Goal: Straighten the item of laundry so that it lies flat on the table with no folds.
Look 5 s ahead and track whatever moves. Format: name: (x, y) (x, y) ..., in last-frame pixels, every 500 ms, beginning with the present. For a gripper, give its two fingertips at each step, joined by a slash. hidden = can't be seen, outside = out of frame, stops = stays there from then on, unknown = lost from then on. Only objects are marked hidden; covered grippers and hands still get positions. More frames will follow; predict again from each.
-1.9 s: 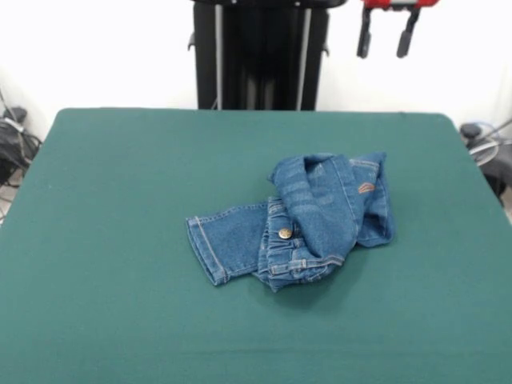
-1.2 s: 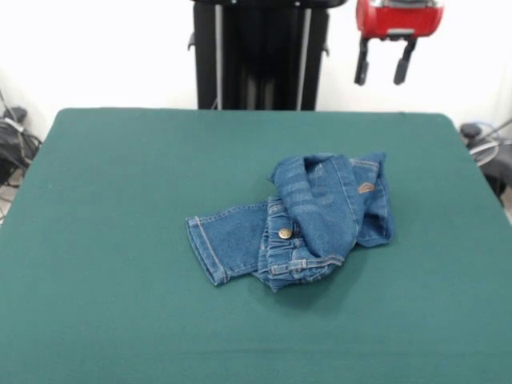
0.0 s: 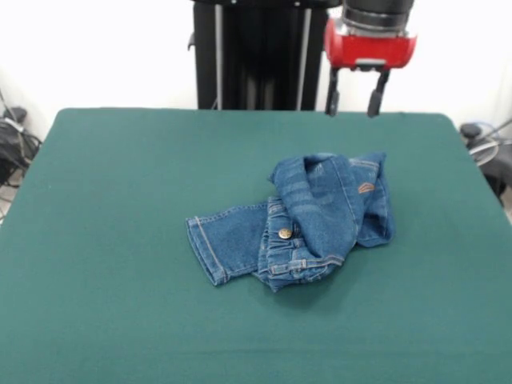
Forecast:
gripper: (373, 111)/(342, 111) (355, 143)/(324, 143) (348, 171)/(317, 171) (361, 183)/(332, 183) (361, 180)/(331, 180) (346, 171)/(314, 170) (346, 169)/(313, 168) (343, 182)/(311, 181) (333, 186)/(301, 185) (310, 185)/(277, 182) (312, 192)/(280, 190)

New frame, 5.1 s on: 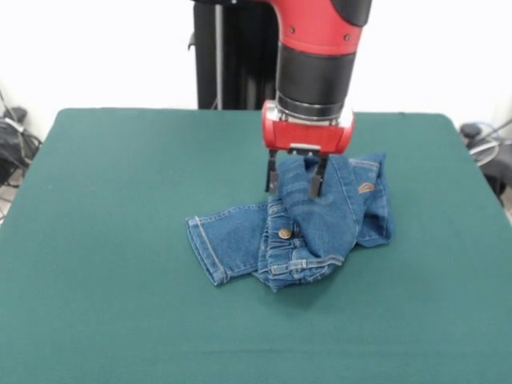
gripper: (313, 195)/(281, 193) (314, 202)/(282, 200) (315, 203)/(283, 201) (327, 201)/(295, 200) (333, 197)/(300, 196) (326, 198)/(293, 196) (320, 203)/(289, 202) (323, 208)/(294, 207) (323, 213)/(294, 213) (314, 213)/(314, 213) (322, 210)/(322, 210)

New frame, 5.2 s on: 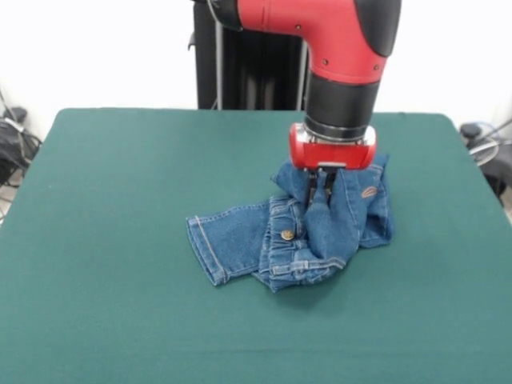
blue denim jeans: (304, 222) (305, 217) (306, 214) (307, 212) (311, 210) (315, 206) (321, 201) (328, 196) (335, 188) (338, 178) (337, 169)
gripper: (322, 207)/(322, 207) (323, 186)/(323, 186) (323, 171)/(323, 171) (326, 166)/(326, 166) (338, 159)/(338, 159) (353, 142)/(353, 142) (371, 128)/(371, 128) (390, 113)/(390, 113) (411, 98)/(411, 98) (418, 81)/(418, 81) (418, 66)/(418, 66)

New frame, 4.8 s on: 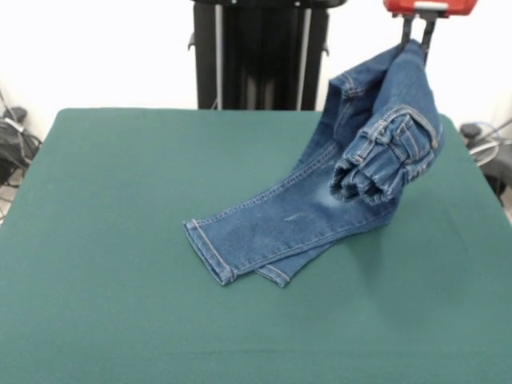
blue denim jeans: (338, 171) (337, 163) (336, 156) (344, 142) (359, 121) (366, 112) (374, 107) (398, 101) (404, 98) (384, 94) (346, 90)
gripper: (416, 69)/(416, 69) (414, 56)/(414, 56) (414, 43)/(414, 43) (423, 26)/(423, 26) (439, 3)/(439, 3) outside outside outside outside outside outside

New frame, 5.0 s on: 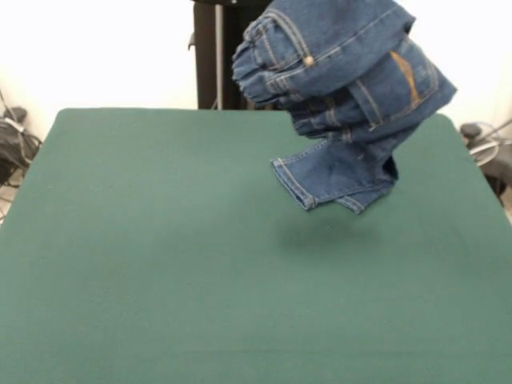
blue denim jeans: (346, 90) (326, 97) (313, 106) (285, 113) (264, 118) (258, 122) (243, 125) (210, 132) (173, 151) (148, 181) (132, 204)
gripper: outside (325, 3)/(325, 3) (311, 20)/(311, 20) (282, 30)/(282, 30) (249, 37)/(249, 37) (243, 49)/(243, 49) (225, 52)/(225, 52) (169, 55)/(169, 55) (130, 80)/(130, 80) (113, 115)/(113, 115) (90, 144)/(90, 144)

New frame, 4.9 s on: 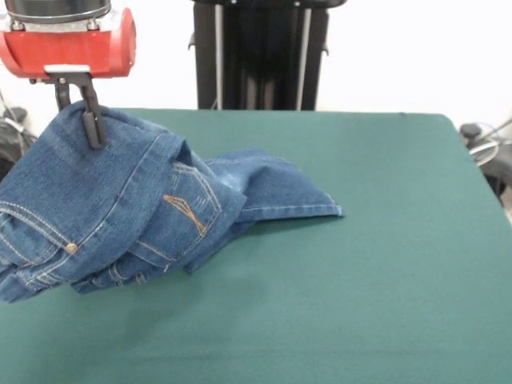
blue denim jeans: (133, 204) (130, 205) (130, 198) (132, 194) (133, 192) (133, 192) (133, 193) (141, 254) stops
gripper: (92, 143)/(92, 143) (88, 145)/(88, 145) (86, 136)/(86, 136) (88, 127)/(88, 127) (92, 127)/(92, 127) (92, 127)/(92, 127) (93, 128)/(93, 128) (111, 128)/(68, 128) (101, 125)/(58, 125) (100, 125)/(56, 125) (104, 127)/(61, 127)

